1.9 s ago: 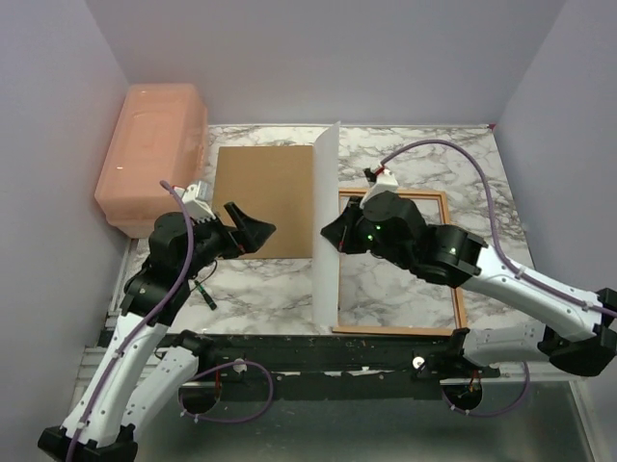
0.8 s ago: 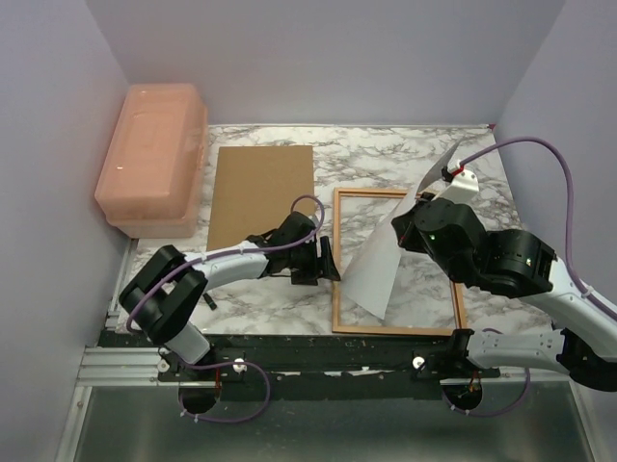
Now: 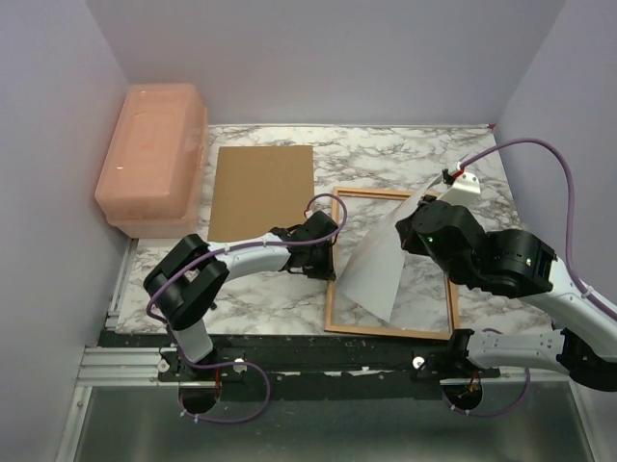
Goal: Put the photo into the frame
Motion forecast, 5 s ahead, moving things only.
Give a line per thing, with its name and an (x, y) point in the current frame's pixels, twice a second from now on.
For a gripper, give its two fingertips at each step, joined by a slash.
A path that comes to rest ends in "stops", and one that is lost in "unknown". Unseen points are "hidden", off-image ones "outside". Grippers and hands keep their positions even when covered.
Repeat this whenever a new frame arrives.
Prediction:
white photo sheet: (395, 244) (368, 252) (345, 258) (315, 255) (287, 226) (316, 265) (325, 265) (333, 257) stops
wooden picture frame: (391, 263) (373, 262) (340, 261) stops
robot's left gripper: (330, 277)/(334, 277) (311, 269)/(315, 268) (274, 277)/(285, 275) (248, 243)/(276, 236) (236, 229)/(265, 223) (238, 233)/(268, 227) (243, 235)/(272, 229) (247, 236)/(275, 230) (249, 236)/(277, 230) stops
robot's right gripper: (401, 223)/(401, 223) (386, 227)/(386, 227) (362, 230)/(362, 230) (321, 229)/(321, 229) (301, 212)/(301, 212) (356, 259)/(356, 259) (367, 258)/(367, 258) (374, 251)/(374, 251) (376, 252)/(376, 252) (375, 253)/(376, 253) (371, 252)/(380, 253)

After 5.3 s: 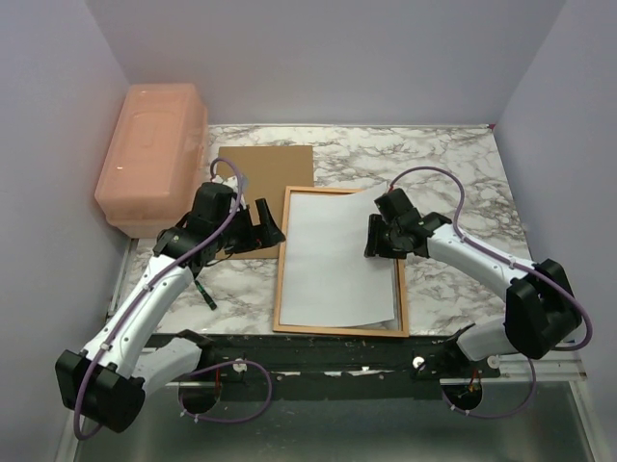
white photo sheet: (337, 258) (339, 259) (340, 261) (354, 262) (368, 264) (379, 264) (385, 263) stops
wooden picture frame: (340, 261) (340, 261) (340, 261) (354, 262) (368, 264) (379, 264) (385, 263) stops
robot's left gripper: (255, 242)/(283, 237) (260, 262)/(287, 256) (267, 271)/(289, 265) (282, 274)/(289, 272) (305, 271)/(311, 270) (321, 273)/(326, 271) (321, 273)/(341, 267) (302, 250)/(324, 242) (252, 220)/(277, 216) (211, 220)/(247, 218) (212, 222)/(248, 220)
robot's right gripper: (368, 252)/(384, 254) (364, 254)/(392, 258) (366, 251)/(397, 258) (368, 249)/(400, 256) (369, 249)/(400, 256) (369, 249)/(401, 256) (369, 250)/(400, 257) (356, 252)/(386, 260) (329, 253)/(358, 259) (293, 237)/(322, 242) (278, 223)/(306, 228)

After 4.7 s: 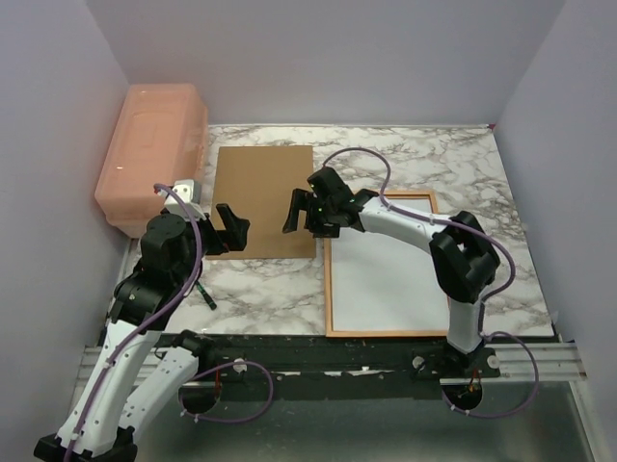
brown backing board: (263, 202) (263, 202) (263, 202) (255, 199) (253, 200) (254, 208) (256, 216) stops
robot's left gripper: (210, 222)/(246, 220) (212, 222)/(248, 221) (214, 224)/(250, 222) (214, 224)/(250, 222) (214, 224)/(250, 222) (215, 225)/(251, 223) (221, 231)/(255, 229) (238, 255)/(267, 250) (245, 267)/(272, 260) (276, 264)/(300, 256) (283, 272)/(307, 263)
robot's right gripper: (285, 231)/(313, 236) (283, 221)/(312, 225) (292, 219)/(321, 224) (276, 219)/(303, 222) (270, 218)/(296, 223) (268, 224)/(288, 235) (262, 242)/(281, 252) (274, 253)/(295, 263) (283, 253)/(306, 265) (295, 243)/(319, 255) (298, 245)/(324, 253)

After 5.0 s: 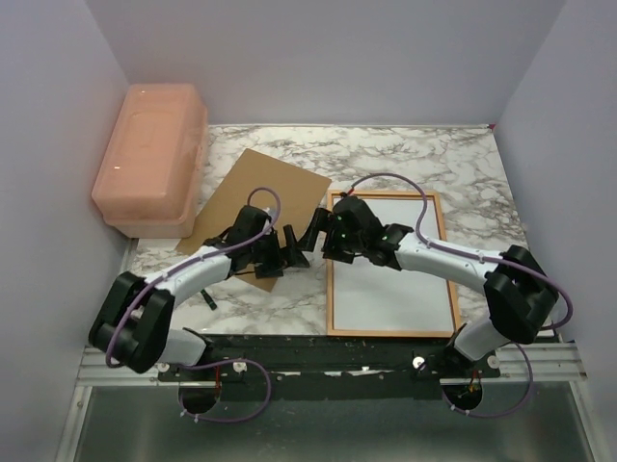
white photo sheet: (390, 263) (390, 263) (390, 263) (390, 263) (391, 263) (398, 261) (416, 259) (420, 259) stops
wooden picture frame: (390, 263) (390, 263) (390, 263) (390, 263) (391, 263) (398, 261) (416, 259) (420, 259) stops
brown backing board: (255, 219) (255, 219) (255, 219) (259, 218) (269, 213) (276, 207) (280, 205) (279, 204) (278, 202) (290, 209) (305, 217)
robot's left gripper: (284, 272)/(308, 263) (209, 223)/(241, 212) (183, 227)/(219, 214) (196, 232)/(231, 221) (212, 235)/(244, 225) (218, 256)/(249, 244) (217, 261)/(245, 246) (216, 263)/(242, 245) (222, 255)/(246, 239) (232, 258)/(257, 246) (245, 272)/(273, 264)
robot's right gripper: (299, 245)/(325, 253) (254, 263)/(283, 261) (244, 280)/(273, 268) (257, 281)/(285, 268) (282, 274)/(311, 264) (304, 266)/(334, 260) (322, 259)/(352, 257) (315, 246)/(343, 249) (305, 238)/(332, 242) (313, 248)/(340, 252) (327, 254)/(354, 258)

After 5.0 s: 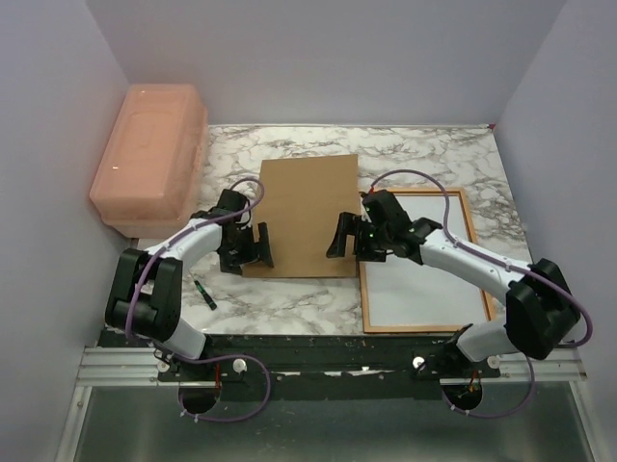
white photo sheet: (424, 259) (424, 259) (424, 259) (424, 259) (424, 259) (424, 259) (424, 259) (424, 259) (424, 259) (395, 263) (365, 264)
wooden picture frame: (424, 259) (424, 259) (424, 259) (424, 259) (424, 259) (424, 259) (424, 259) (424, 259) (424, 259) (395, 263) (365, 264)
brown backing board: (306, 217) (330, 238) (332, 241) (330, 237) (335, 232) (362, 214) (416, 189) (444, 197) (443, 208) (411, 229) (391, 228)
robot's left gripper: (245, 272)/(273, 264) (265, 288)/(293, 282) (263, 287)/(291, 281) (266, 286)/(294, 279) (269, 285)/(295, 278) (276, 285)/(301, 278) (311, 286)/(332, 283) (348, 288)/(367, 288) (358, 286)/(368, 287) (328, 279)/(333, 279) (298, 288)/(303, 287)
robot's right gripper: (327, 254)/(354, 258) (358, 276)/(387, 283) (370, 256)/(395, 268) (365, 243)/(377, 251) (370, 234)/(371, 235) (397, 214)/(398, 215) (443, 196)/(444, 197) (472, 202)/(474, 203) (473, 207)/(475, 208) (438, 220)/(439, 221) (424, 216)/(425, 217)

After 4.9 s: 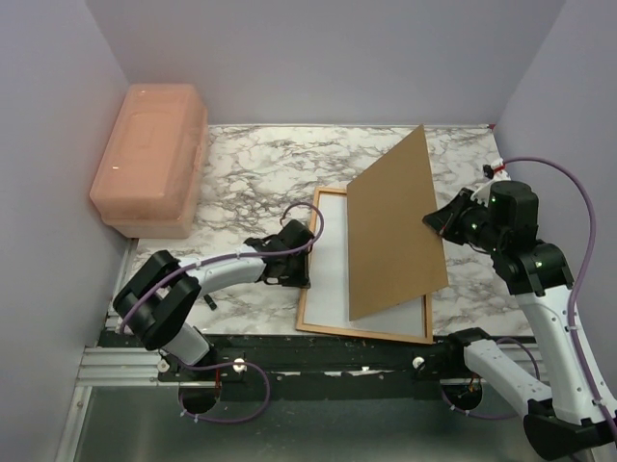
white photo sheet: (367, 264) (358, 267) (357, 267) (357, 268) (357, 268) (357, 268) (355, 264) (345, 259) (328, 255) stops
wooden picture frame: (367, 264) (358, 267) (357, 267) (357, 268) (357, 268) (357, 268) (355, 264) (345, 259) (328, 255) stops
brown backing board: (394, 228) (376, 230) (366, 237) (361, 241) (367, 239) (385, 230) (386, 226) (368, 225) (329, 226) (303, 224) (286, 224)
robot's left gripper: (302, 285)/(307, 285) (284, 294)/(299, 293) (272, 295)/(286, 292) (279, 295)/(290, 292) (278, 294)/(292, 291) (275, 290)/(291, 287) (275, 290)/(291, 287) (274, 283)/(294, 279) (279, 280)/(301, 276) (267, 241)/(289, 235) (261, 235)/(274, 225)
robot's right gripper: (426, 217)/(427, 218) (412, 218)/(413, 218) (402, 227)/(403, 228) (398, 236)/(399, 237) (405, 230)/(406, 230) (418, 201)/(420, 201) (423, 207)/(425, 207) (388, 212)/(390, 212) (342, 220)/(353, 220) (289, 216)/(309, 216) (271, 231)/(285, 231)

